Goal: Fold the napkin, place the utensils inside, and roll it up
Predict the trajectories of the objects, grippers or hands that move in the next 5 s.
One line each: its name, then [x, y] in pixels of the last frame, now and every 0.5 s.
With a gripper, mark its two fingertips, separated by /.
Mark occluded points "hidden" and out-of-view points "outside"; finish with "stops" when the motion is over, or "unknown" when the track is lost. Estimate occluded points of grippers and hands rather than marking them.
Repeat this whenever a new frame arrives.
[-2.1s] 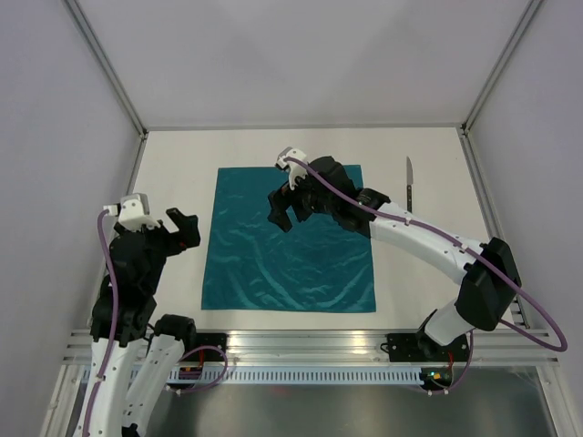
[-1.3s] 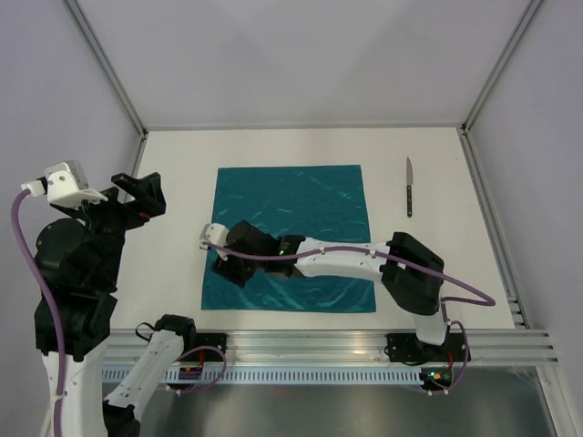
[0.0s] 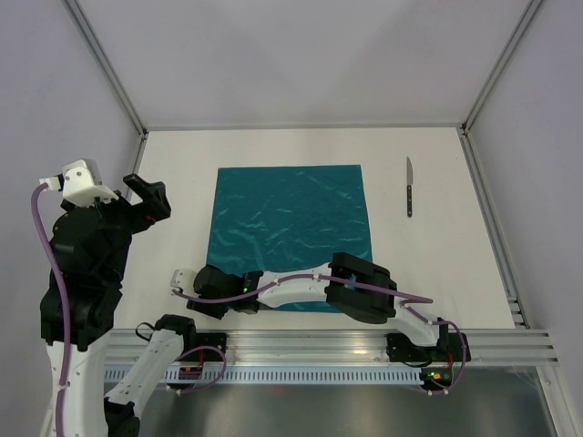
teal cloth napkin: [289, 237] [290, 236] [290, 236] [290, 236] [290, 236] [290, 236] [289, 236] [290, 235] [294, 230] [301, 223] [307, 217]
robot's left gripper: [124, 195]/[161, 182] [126, 196]/[163, 183] [125, 197]/[162, 183] [126, 197]/[162, 183] [126, 197]/[163, 184] [127, 198]/[163, 184] [127, 198]/[163, 184] [126, 197]/[163, 183] [128, 196]/[165, 182] [142, 205]/[176, 193] [151, 215]/[184, 203]
robot's right gripper: [205, 309]/[208, 298] [205, 304]/[206, 303] [204, 301]/[204, 301] [197, 301]/[199, 295] [199, 307]/[202, 299] [200, 304]/[201, 300] [201, 299]/[201, 299] [203, 285]/[203, 285] [216, 234]/[216, 234] [267, 199]/[267, 199] [294, 182]/[294, 182]

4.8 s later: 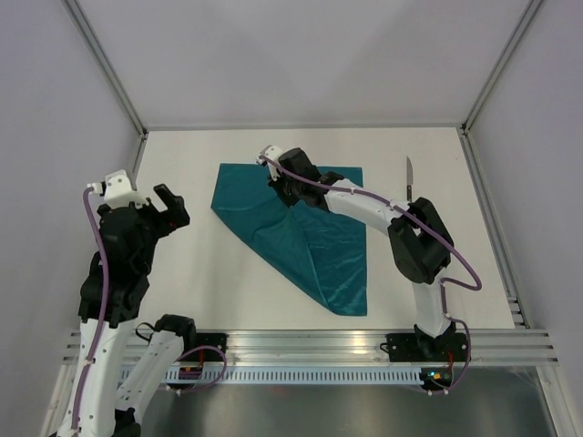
teal cloth napkin: [304, 219] [311, 213] [314, 210] [317, 209] stops
robot's left gripper: [146, 209]/[180, 197] [151, 218]/[184, 206] [152, 217]/[184, 206] [152, 217]/[184, 206] [153, 217]/[185, 206] [153, 217]/[186, 206] [153, 216]/[186, 205] [155, 216]/[187, 205] [156, 216]/[188, 206] [159, 215]/[192, 206] [161, 215]/[193, 207]
robot's right gripper: [282, 194]/[282, 194] [307, 174]/[307, 174] [326, 163]/[326, 163] [340, 160]/[340, 160] [350, 158]/[350, 158] [354, 156]/[354, 156] [357, 160]/[357, 160] [357, 167]/[362, 165] [374, 170]/[389, 167] [410, 194]/[424, 193] [419, 201]/[426, 201]

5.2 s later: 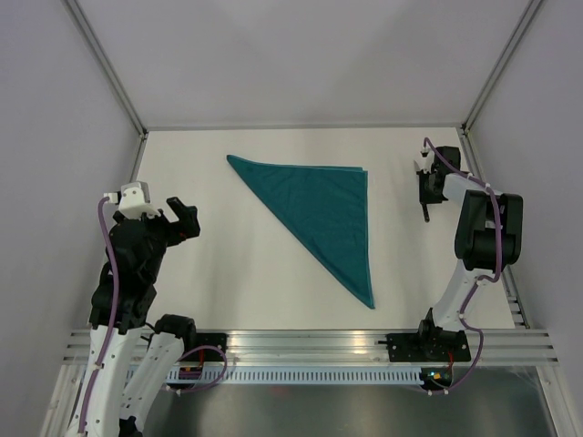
black-handled knife: [421, 191] [414, 192] [367, 183] [320, 197] [290, 210] [287, 215] stops
robot's left gripper: [161, 215]/[194, 207] [162, 214]/[194, 206] [163, 214]/[195, 206] [163, 214]/[196, 206] [164, 214]/[196, 206] [164, 214]/[196, 206] [164, 214]/[196, 206] [164, 214]/[196, 206] [164, 214]/[196, 206] [165, 214]/[197, 206] [187, 197]/[217, 194]
robot's right gripper: [424, 202]/[424, 202] [417, 201]/[417, 201] [375, 191]/[375, 191] [317, 206]/[317, 206] [299, 219]/[299, 219] [296, 222]/[296, 222] [296, 225]/[296, 225] [296, 225]/[296, 225] [296, 225]/[296, 225] [293, 228]/[301, 223] [301, 204]/[314, 197]

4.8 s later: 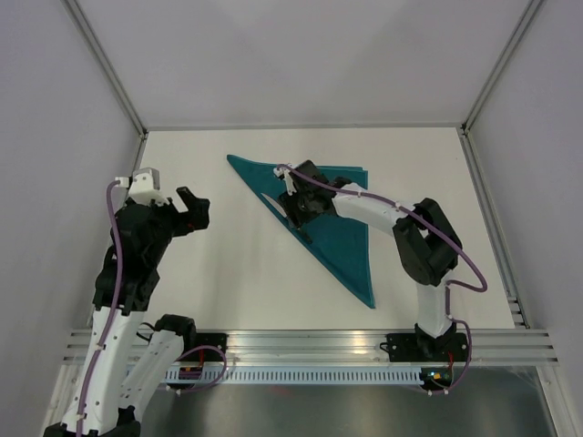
robot's left gripper: [175, 205]/[207, 200] [248, 208]/[276, 219] [310, 259]/[328, 287] [353, 288]/[362, 317] [369, 301]/[374, 327] [368, 296]/[373, 315] [373, 298]/[377, 313] [373, 301]/[373, 301] [368, 279]/[368, 279] [351, 231]/[351, 231] [310, 204]/[310, 204]
robot's right gripper: [292, 223]/[304, 214] [371, 171]/[386, 170] [385, 182]/[399, 182] [386, 183]/[399, 183] stops

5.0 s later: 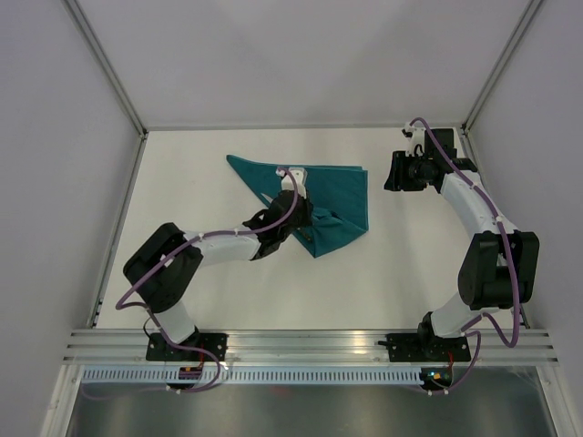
robot's left gripper: [312, 205]/[312, 205] [284, 185]/[284, 185] [276, 183]/[276, 183] [270, 182]/[270, 182] [269, 182]/[269, 182] [263, 183]/[266, 181] [246, 180]/[259, 174] [220, 161]/[230, 153] [228, 168]/[235, 162] [237, 162]/[237, 162] [252, 154]/[252, 154]

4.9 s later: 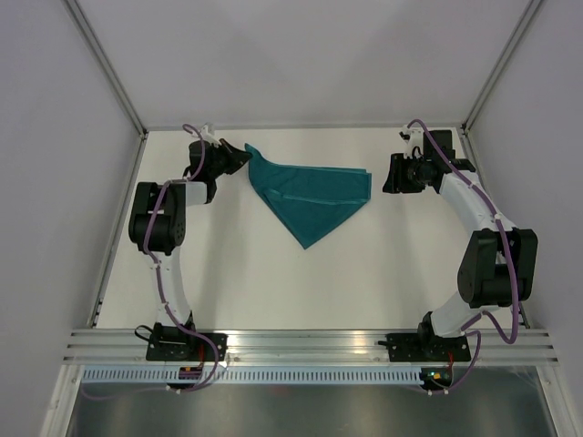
teal cloth napkin: [311, 195] [315, 197] [320, 200] [321, 202] [322, 203] [322, 203] [322, 203] [319, 202] stops
robot's left gripper: [251, 154]/[251, 154] [281, 175]/[281, 175] [296, 205]/[296, 205] [295, 224]/[295, 224] [294, 222]/[294, 222] [296, 223]/[296, 223] [295, 223]/[295, 223] [266, 188]/[266, 188] [239, 176]/[239, 176] [238, 182]/[238, 182] [238, 182]/[238, 182]
robot's right gripper: [384, 189]/[394, 188] [384, 189]/[394, 188] [384, 189]/[394, 188] [377, 193]/[387, 192] [362, 202]/[371, 200] [343, 211]/[353, 205] [327, 229]/[335, 221] [311, 217]/[320, 208] [270, 220]/[277, 209] [266, 210]/[274, 200] [263, 209]/[271, 199]

